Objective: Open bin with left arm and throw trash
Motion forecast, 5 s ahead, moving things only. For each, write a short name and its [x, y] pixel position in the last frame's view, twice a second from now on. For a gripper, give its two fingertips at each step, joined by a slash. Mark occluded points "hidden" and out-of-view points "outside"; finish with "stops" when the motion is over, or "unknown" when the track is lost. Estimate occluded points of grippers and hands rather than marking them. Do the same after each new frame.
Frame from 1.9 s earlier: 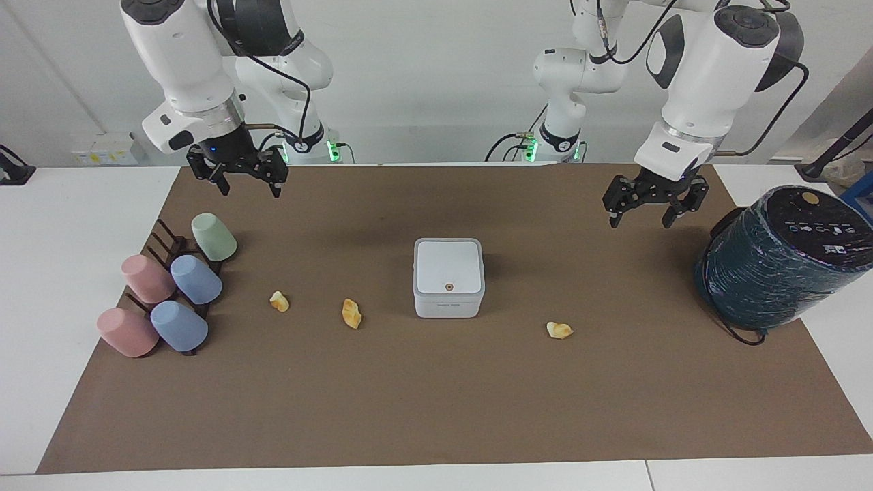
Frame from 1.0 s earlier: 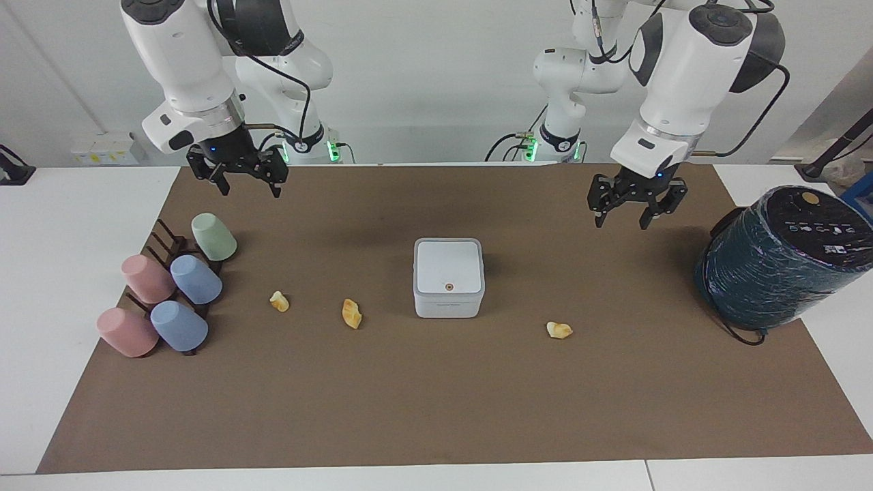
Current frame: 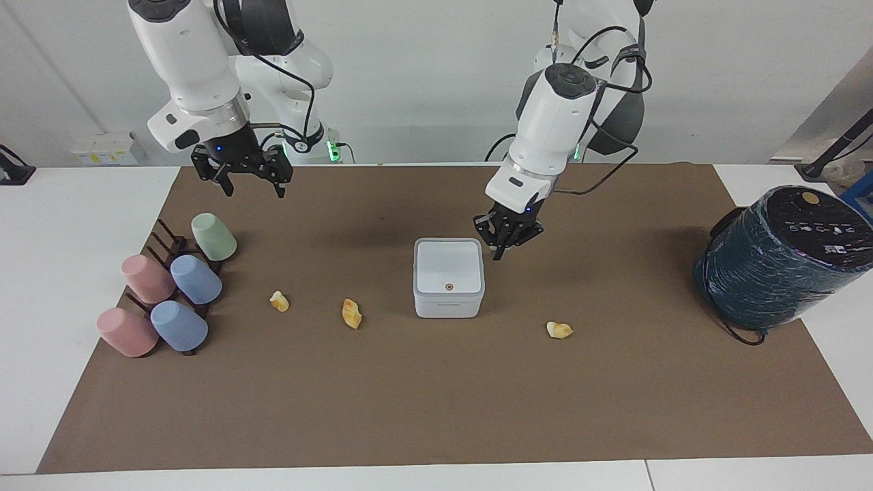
white bin lid: [449, 266] [449, 266] [449, 266] [448, 249] [448, 235] stops
small yellow scrap: [280, 301] [280, 301] [280, 301] [280, 301] [281, 301] [292, 301] [335, 298] [406, 291] [455, 271] [440, 262] [429, 274]
pale yellow scrap: [559, 330] [559, 330] [559, 330] [559, 330] [559, 330] [559, 330] [559, 330] [561, 330] [563, 333] [550, 321] [540, 314]
robot's left gripper: [496, 258]/[497, 258] [467, 279]/[468, 279] [455, 292]/[455, 292] [470, 282]/[470, 282] [551, 292]/[552, 292] [544, 319]/[574, 313] [548, 332]/[582, 326] [551, 333]/[566, 331] [558, 334]/[562, 334] [546, 321]/[549, 321] [534, 313]/[537, 313]
robot's right gripper: [232, 193]/[280, 194] [235, 211]/[281, 213] [240, 248]/[283, 248] [253, 297]/[292, 296] [271, 299]/[293, 297] [281, 298]/[283, 298] [333, 290]/[335, 290] [406, 284]/[407, 284] [455, 265]/[460, 266] [436, 259]/[468, 264] [435, 255]/[470, 261]

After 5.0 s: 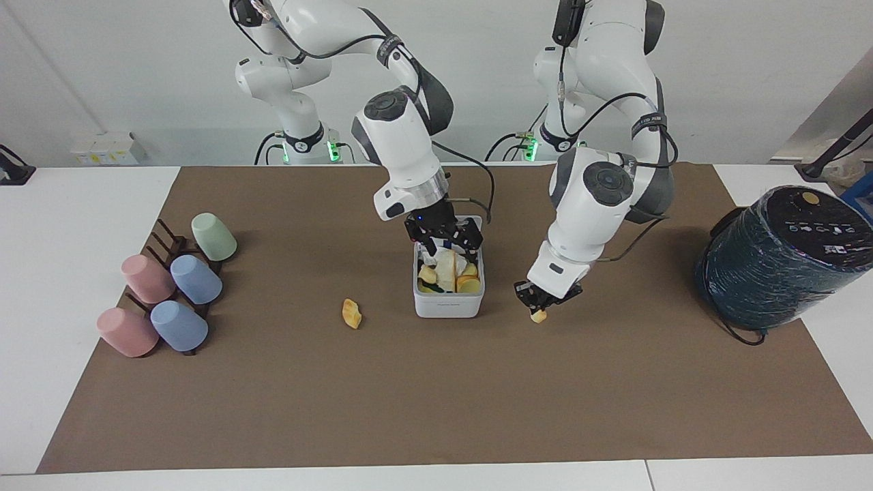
large yellow scrap: [352, 314] [352, 314] [352, 314] [352, 315] [352, 318] [375, 306] [418, 284] [438, 280] stops
pale yellow scrap: [539, 314] [501, 302] [459, 280] [451, 278] [458, 271] stops
robot's left gripper: [534, 313]/[537, 313] [507, 306]/[510, 306] [444, 276]/[447, 276] [449, 278]/[452, 277] [440, 266]/[473, 262] [479, 247]/[521, 238] [607, 243]/[653, 238] [623, 209]/[673, 207] [618, 230]/[666, 227] [620, 252]/[667, 248] [623, 250]/[671, 246]
robot's right gripper: [435, 255]/[470, 261] [385, 279]/[423, 284] [335, 308]/[368, 306] [336, 314]/[358, 311] [348, 318]/[351, 318] [360, 307]/[363, 307] [431, 277]/[433, 276] [424, 271]/[455, 269] [405, 262]/[446, 261] [304, 248]/[348, 251] [219, 207]/[264, 215]

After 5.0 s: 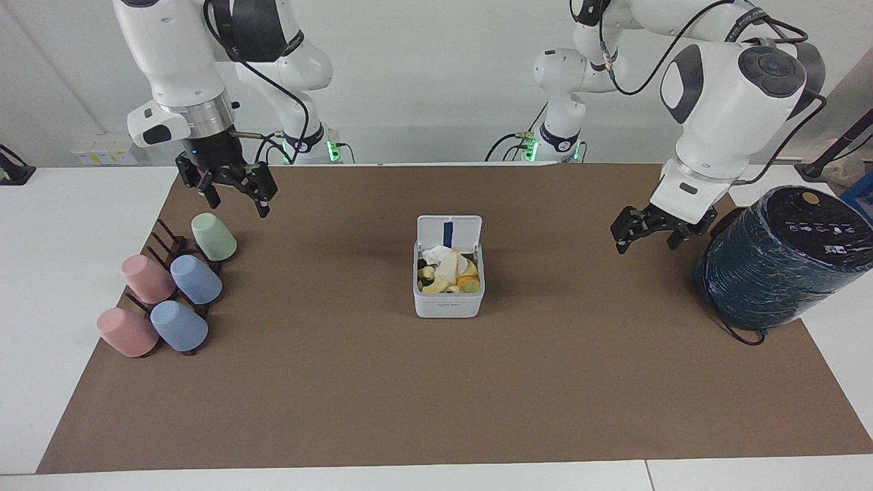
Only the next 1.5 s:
robot's right gripper: [216, 204]/[262, 213] [195, 189]/[242, 196] stops

